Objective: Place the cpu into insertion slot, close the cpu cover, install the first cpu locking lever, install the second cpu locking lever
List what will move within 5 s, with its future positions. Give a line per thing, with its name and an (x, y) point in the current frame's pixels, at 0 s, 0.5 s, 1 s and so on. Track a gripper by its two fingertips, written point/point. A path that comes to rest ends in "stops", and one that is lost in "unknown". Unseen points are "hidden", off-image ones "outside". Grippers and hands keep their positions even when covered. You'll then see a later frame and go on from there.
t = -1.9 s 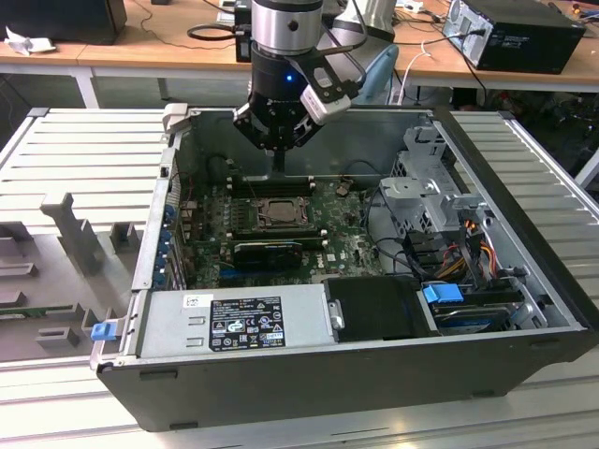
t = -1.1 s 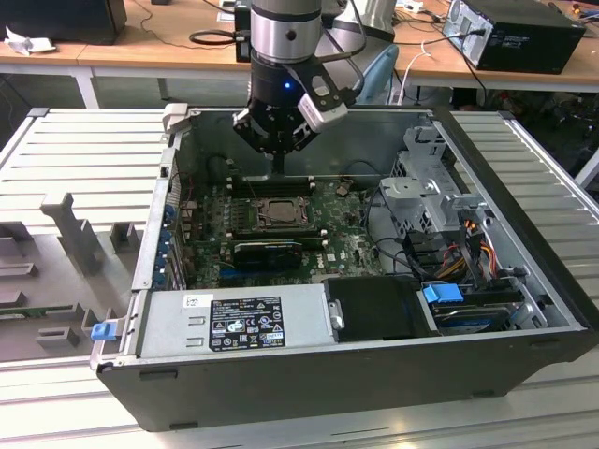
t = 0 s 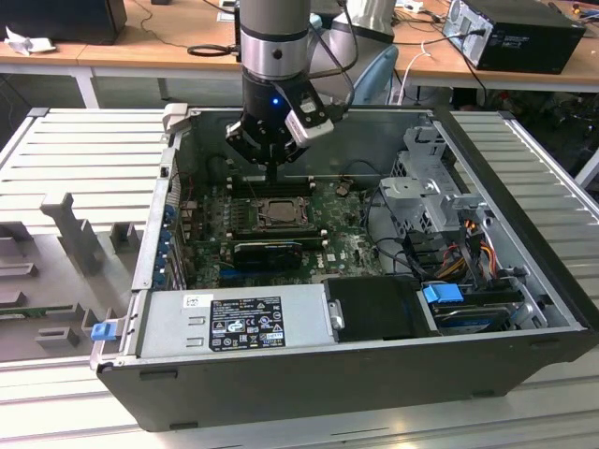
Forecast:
first metal CPU locking lever: (249, 184) (249, 184) (249, 184) (249, 184) (249, 184) (249, 184) (251, 184) (254, 183) (258, 183) (277, 190) (277, 190)
gripper: (271, 183)/(271, 183) (264, 186)/(263, 186) (261, 186)/(261, 186) (248, 188)/(247, 188) (237, 185)/(237, 185) (234, 181)/(234, 181) (238, 178)/(237, 178) (246, 179)/(245, 179) (252, 179)/(252, 179) (258, 179)/(258, 179) (265, 179)/(264, 179)

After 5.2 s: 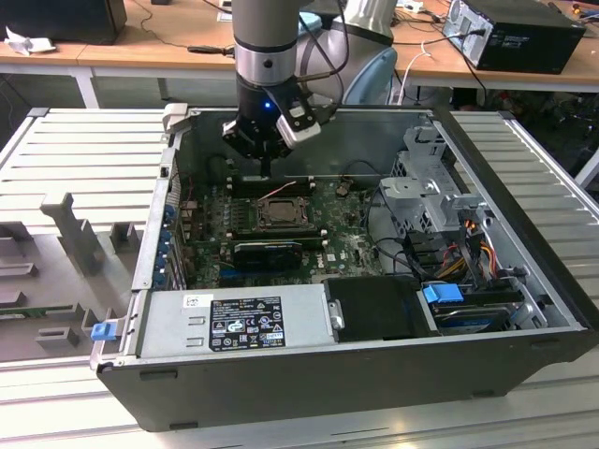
gripper: (266, 176)/(265, 176) (272, 181)/(272, 181) (273, 183)/(273, 183) (274, 183)/(273, 183) (274, 184)/(274, 184) (278, 185)/(277, 185) (281, 185)/(281, 185) stops

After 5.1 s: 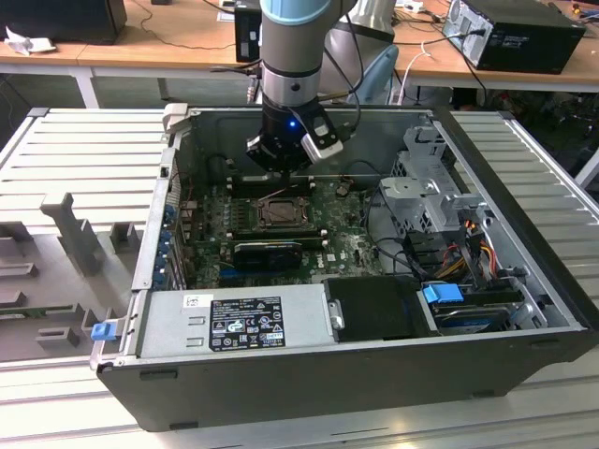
gripper: (285, 187)/(284, 187) (288, 189)/(288, 189) (289, 191)/(288, 191) (289, 194)/(289, 194) (289, 196)/(289, 196) (289, 199)/(289, 199) (290, 199)/(289, 199) (290, 192)/(290, 192) (290, 193)/(290, 193) stops

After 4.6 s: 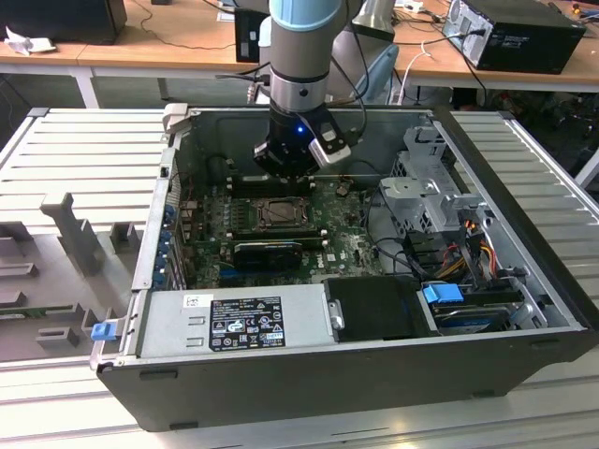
gripper: (290, 193)/(290, 193) (291, 197)/(291, 197) (292, 192)/(291, 192) (292, 194)/(292, 194) (293, 198)/(293, 198) (293, 200)/(293, 200) (294, 197)/(293, 197) (294, 200)/(294, 200) (294, 198)/(294, 198) (295, 202)/(295, 202) (296, 211)/(296, 211)

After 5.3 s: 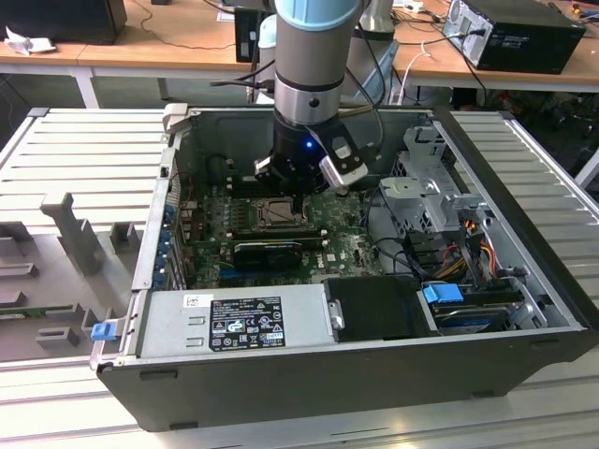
gripper: (297, 212)/(296, 212) (295, 214)/(294, 214) (276, 217)/(276, 217) (270, 222)/(269, 222) (268, 224)/(267, 224) (264, 226)/(263, 226) (260, 230)/(260, 230) (256, 230)/(256, 230) (256, 228)/(256, 228) (256, 217)/(255, 217) (256, 210)/(255, 210)

